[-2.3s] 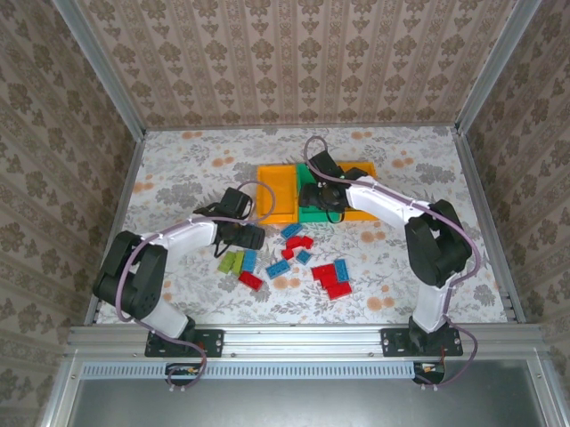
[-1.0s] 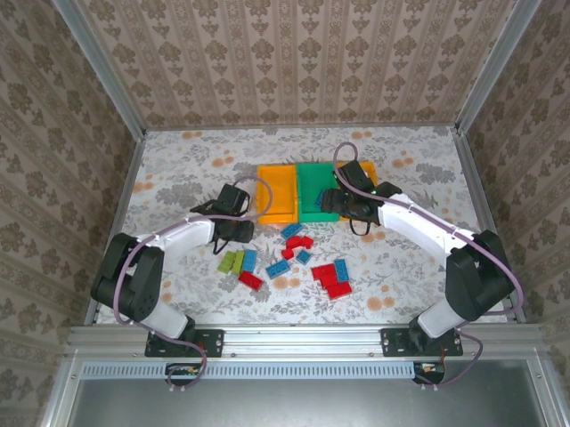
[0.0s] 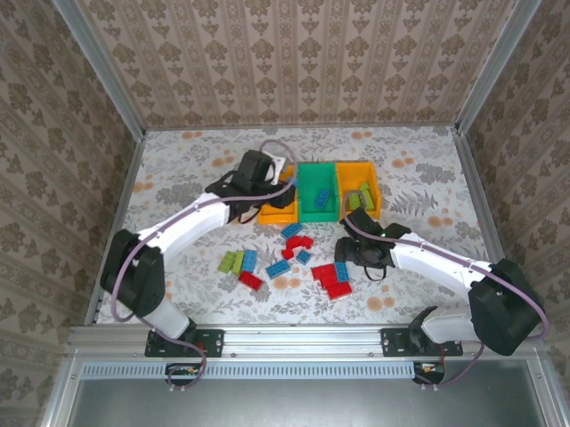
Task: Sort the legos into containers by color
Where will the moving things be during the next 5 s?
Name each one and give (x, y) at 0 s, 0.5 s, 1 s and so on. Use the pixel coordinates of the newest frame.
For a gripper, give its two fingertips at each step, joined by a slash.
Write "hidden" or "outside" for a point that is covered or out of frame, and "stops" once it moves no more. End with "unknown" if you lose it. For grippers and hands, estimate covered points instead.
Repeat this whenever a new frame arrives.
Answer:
blue lego brick: (341, 270) (342, 271) (342, 271) (343, 271) (345, 271) (345, 266) (323, 224) (306, 199) stops
robot's left gripper: (283, 190)/(291, 192) (308, 191)/(316, 193) (304, 195)/(319, 198) (301, 194)/(317, 197) (293, 194)/(311, 197) (280, 194)/(307, 198) (252, 202)/(280, 204) (232, 223)/(261, 224) (223, 248)/(249, 248) (225, 259)/(247, 259) (232, 261)/(246, 262)
robot's right gripper: (342, 254)/(365, 257) (332, 262)/(355, 265) (334, 262)/(351, 264) (340, 262)/(358, 264) (341, 268)/(359, 271) (341, 262)/(351, 264) (317, 200)/(326, 201) (311, 190)/(326, 192) (307, 190)/(326, 192) (310, 191)/(330, 193) (319, 187)/(341, 190)

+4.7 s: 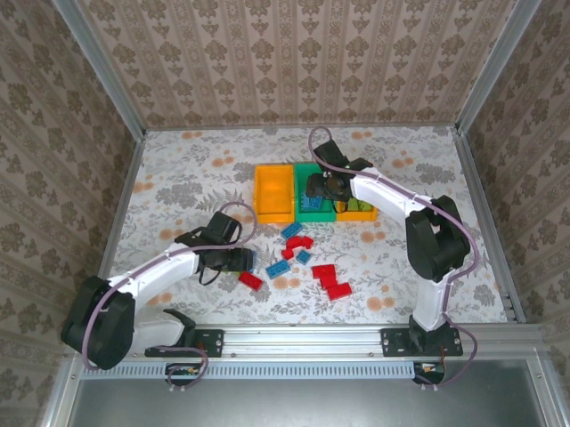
lime green lego brick: (238, 262) (238, 263) (240, 262) (242, 252) (268, 234) (330, 213) (353, 198) (357, 194) stops
robot's left gripper: (228, 261)/(247, 262) (235, 260)/(246, 261) (237, 258)/(244, 258) (239, 247)/(248, 247) (264, 229)/(273, 230) (326, 207)/(334, 209) (351, 195)/(358, 196) (337, 186)/(357, 189) (249, 199)/(279, 202) (211, 254)/(242, 252) (210, 268)/(237, 265)
robot's right gripper: (314, 190)/(334, 193) (322, 187)/(344, 190) (324, 190)/(346, 193) (330, 191)/(352, 195) (349, 197)/(372, 203) (382, 210)/(404, 220) (387, 217)/(409, 229) (367, 228)/(388, 236) (360, 229)/(382, 236) (357, 226)/(379, 233) (356, 224)/(378, 231)

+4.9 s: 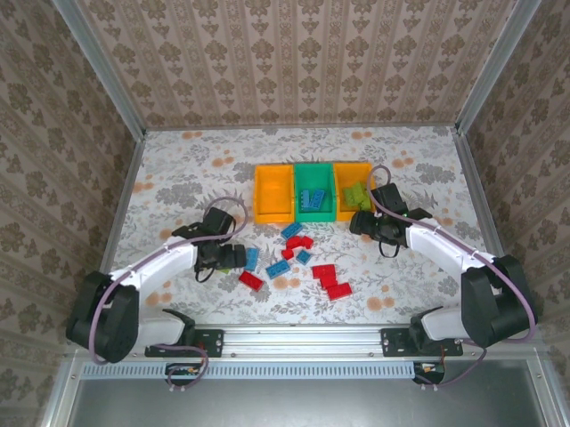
lime green lego brick: (227, 262) hidden (224, 262) hidden hidden hidden (351, 189) stops
robot's left gripper: (210, 263)/(238, 260) (211, 269)/(237, 266) (214, 267)/(234, 265) (220, 264)/(231, 264) (236, 239)/(246, 238) (318, 187)/(327, 188) (350, 186)/(359, 188) (340, 183)/(364, 185) (322, 180)/(348, 183) (304, 176)/(329, 177) (266, 183)/(294, 182)
robot's right gripper: (357, 226)/(379, 232) (356, 224)/(378, 231) (357, 225)/(380, 232) (359, 225)/(382, 232) (364, 220)/(387, 228) (375, 226)/(398, 236) (364, 239)/(387, 248) (335, 271)/(362, 269) (328, 294)/(358, 287) (329, 294)/(350, 289) (317, 272)/(336, 268)

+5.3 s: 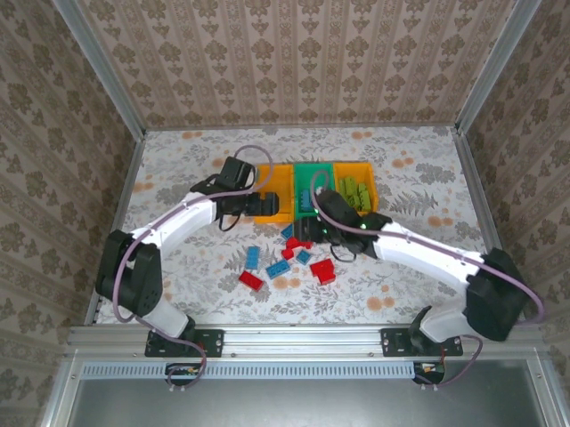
blue lego brick: (252, 258) (252, 258) (252, 258) (252, 258) (253, 257) (263, 231) (295, 196) (308, 189) (310, 192) (310, 192) hidden
robot's left gripper: (243, 206)/(273, 206) (224, 237)/(254, 236) (229, 254)/(258, 252) (236, 256)/(261, 254) (247, 253)/(259, 252) (258, 226)/(268, 225) (291, 185)/(300, 184) (305, 179)/(317, 177) (294, 178)/(319, 174) (257, 181)/(283, 175) (234, 204)/(262, 199)
robot's right gripper: (299, 229)/(318, 229) (272, 197)/(290, 198) (268, 193)/(288, 196) (268, 193)/(291, 196) (304, 193)/(330, 197) (330, 229)/(356, 230) (322, 268)/(346, 263) (321, 278)/(344, 272) (321, 284)/(340, 278) (314, 274)/(326, 270) (283, 218)/(294, 217)

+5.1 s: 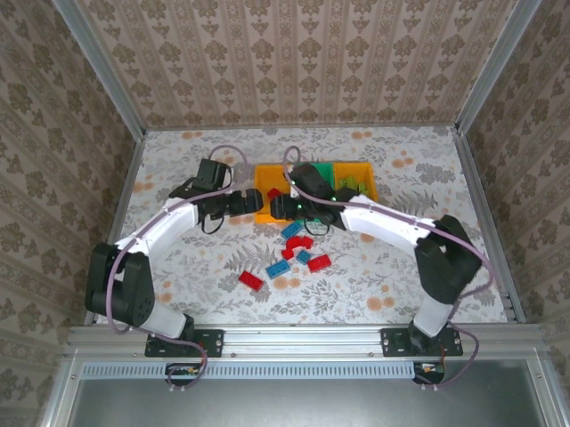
red lego brick: (250, 280) (250, 280) (250, 280) hidden hidden hidden hidden hidden (277, 188) (279, 194) (279, 194)
robot's left gripper: (230, 209)/(258, 204) (221, 240)/(250, 235) (235, 267)/(263, 273) (236, 276)/(264, 286) (240, 275)/(264, 285) (243, 276)/(262, 284) (241, 266)/(260, 273) (251, 200)/(269, 202) (265, 184)/(282, 184) (262, 182)/(289, 180) (259, 178)/(286, 177)
robot's right gripper: (274, 209)/(285, 209) (263, 195)/(281, 198) (259, 193)/(280, 196) (269, 192)/(289, 196) (276, 192)/(296, 196) (282, 190)/(302, 196) (290, 190)/(310, 195) (309, 232)/(332, 231) (309, 268)/(335, 258) (308, 270)/(333, 261) (310, 266)/(326, 260)

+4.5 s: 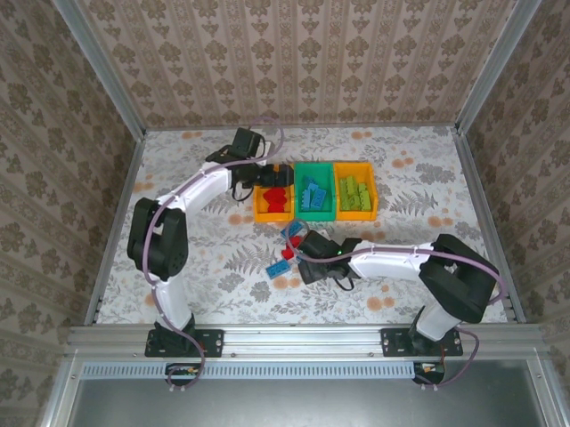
robot's left gripper: (262, 181)/(289, 180) (259, 178)/(286, 177) (245, 186)/(273, 184) (231, 205)/(259, 203) (251, 238)/(277, 247) (261, 256)/(283, 272) (266, 263)/(285, 278) (272, 269)/(282, 278) (274, 268)/(281, 274) (295, 221)/(302, 226) (308, 185)/(316, 188)
robot's right gripper: (308, 270)/(333, 261) (310, 266)/(326, 260) (300, 228)/(316, 225) (273, 183)/(287, 187) (269, 177)/(284, 185) (267, 176)/(285, 184) (268, 175)/(287, 184) (301, 164)/(318, 176) (343, 172)/(360, 186) (348, 206)/(367, 216) (329, 250)/(351, 249)

